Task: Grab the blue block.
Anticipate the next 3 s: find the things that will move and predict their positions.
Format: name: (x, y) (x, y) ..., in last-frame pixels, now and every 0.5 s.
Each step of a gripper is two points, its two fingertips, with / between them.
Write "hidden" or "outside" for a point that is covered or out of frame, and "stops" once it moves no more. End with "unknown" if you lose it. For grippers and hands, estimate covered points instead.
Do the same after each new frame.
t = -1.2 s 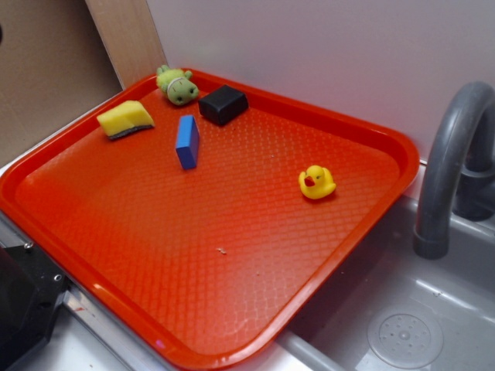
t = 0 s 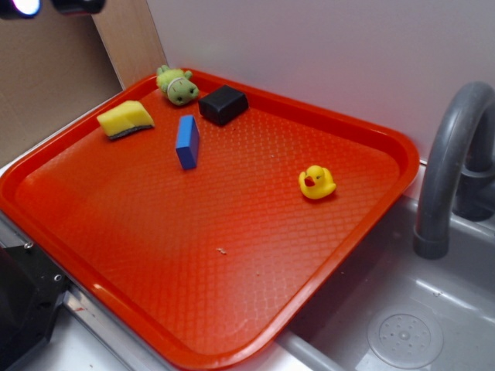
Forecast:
blue rectangular block: (187, 141) (187, 141) (187, 141) (187, 141) (184, 142) (171, 133) (153, 99)
robot's right gripper: (35, 17)/(86, 14) (81, 38)/(136, 27) (138, 91)/(192, 84) (168, 136)/(220, 139) (173, 150)/(217, 155) (172, 150)/(198, 154) (137, 71)/(164, 71)

